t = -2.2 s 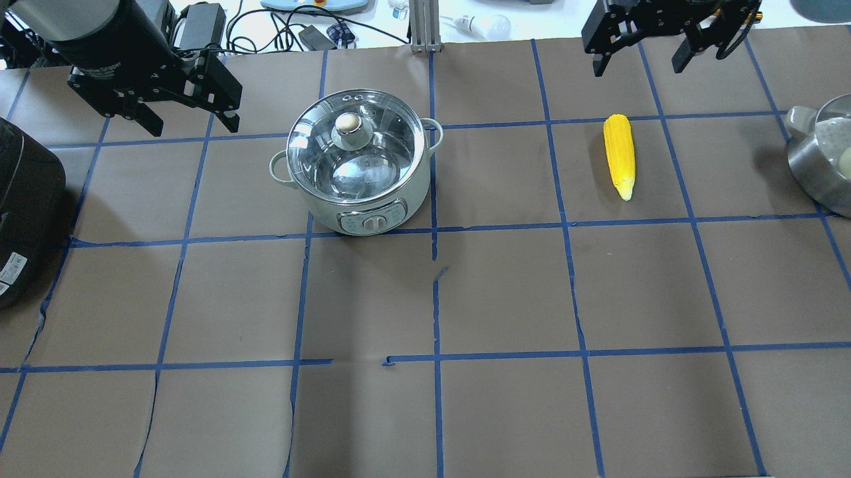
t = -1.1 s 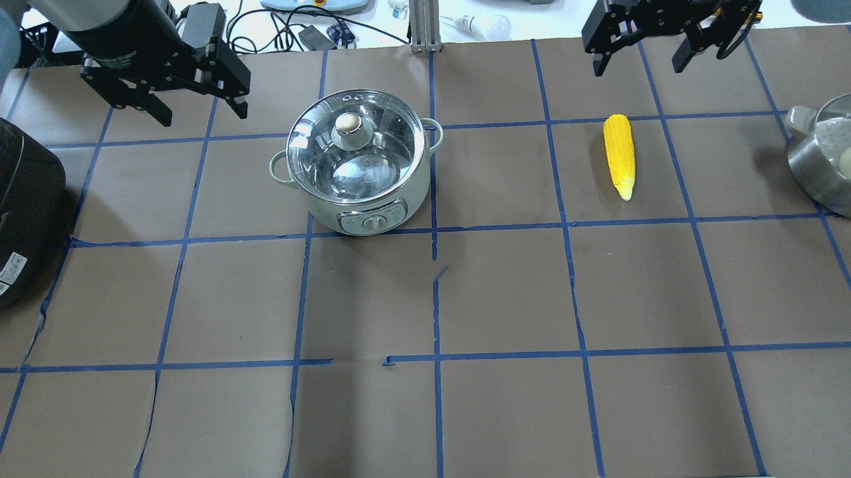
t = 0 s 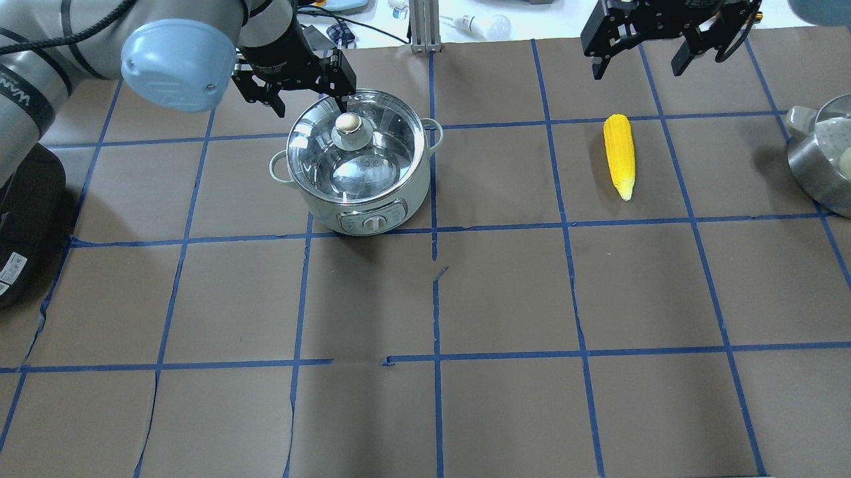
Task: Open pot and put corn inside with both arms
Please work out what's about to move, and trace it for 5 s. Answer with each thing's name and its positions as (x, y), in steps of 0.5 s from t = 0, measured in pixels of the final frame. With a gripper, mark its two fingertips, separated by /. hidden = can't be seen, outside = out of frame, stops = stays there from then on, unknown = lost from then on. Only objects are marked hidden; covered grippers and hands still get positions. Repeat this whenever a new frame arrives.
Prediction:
glass pot lid: (355, 145) (355, 145) (355, 145) (355, 145) (355, 145) (355, 145) (351, 138) (328, 126) (223, 133) (178, 156) (180, 185)
robot's left gripper: (288, 114)/(344, 110) (307, 120)/(360, 114) (324, 125)/(373, 118) (322, 128)/(370, 122) (326, 131)/(370, 126) (337, 133)/(365, 129) (335, 128)/(362, 124) (299, 107)/(328, 104) (192, 107)/(221, 107) (133, 158)/(159, 159) (152, 186)/(176, 188)

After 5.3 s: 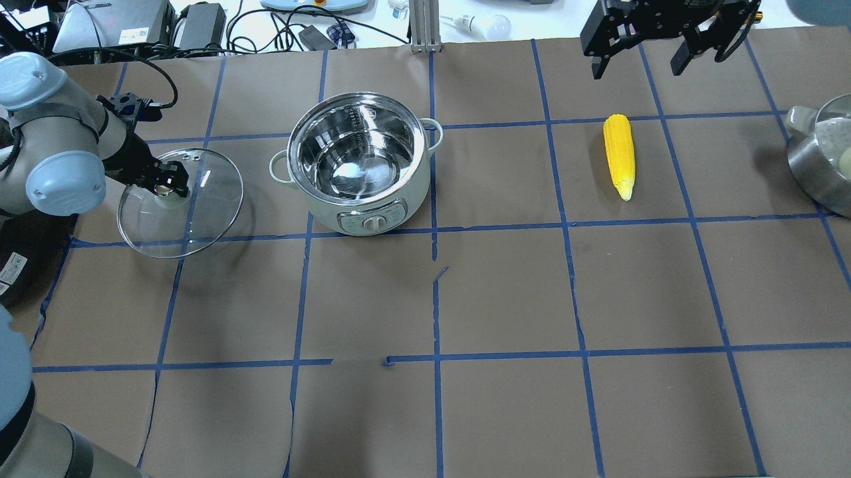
glass pot lid: (181, 202) (189, 202) (194, 218) (183, 218) stops
yellow corn cob: (620, 155) (620, 155) (620, 155) (620, 155) (620, 155) (620, 155) (620, 155) (620, 155) (621, 154) (611, 143) (525, 113)
robot's left gripper: (162, 191)/(185, 192) (172, 193)/(195, 194) (175, 205)/(198, 207) (166, 205)/(189, 207) (159, 211)/(182, 212) (155, 208)/(182, 209) (144, 192)/(187, 194) (160, 141)/(217, 139) (198, 126)/(265, 125) (210, 131)/(280, 129) (209, 134)/(279, 132)
robot's right gripper: (599, 73)/(671, 70) (599, 73)/(671, 70) (599, 73)/(671, 70) (600, 73)/(672, 70) (614, 82)/(681, 80) (646, 111)/(703, 112) (623, 138)/(670, 139) (609, 149)/(653, 149) (608, 159)/(638, 158) (604, 148)/(620, 147) (519, 113)/(536, 110)

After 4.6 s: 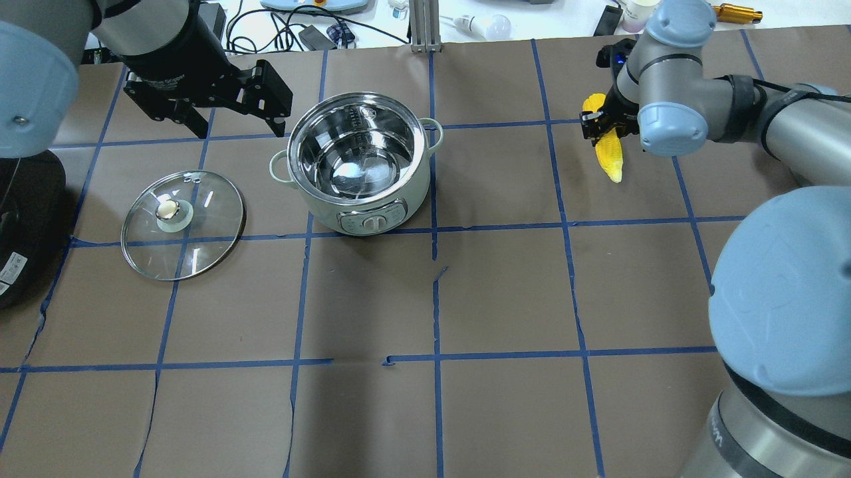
yellow corn cob: (605, 137) (506, 107) (448, 115) (371, 134) (360, 159) (348, 165) stops
robot's right gripper: (594, 141)/(610, 140) (494, 109)/(512, 107) (390, 124)/(408, 125) (357, 136)/(374, 138) (346, 141)/(389, 145) (384, 135)/(437, 137) (514, 109)/(575, 102) (612, 88)/(684, 79) (609, 88)/(682, 81) (580, 85)/(651, 79) (579, 86)/(650, 80)

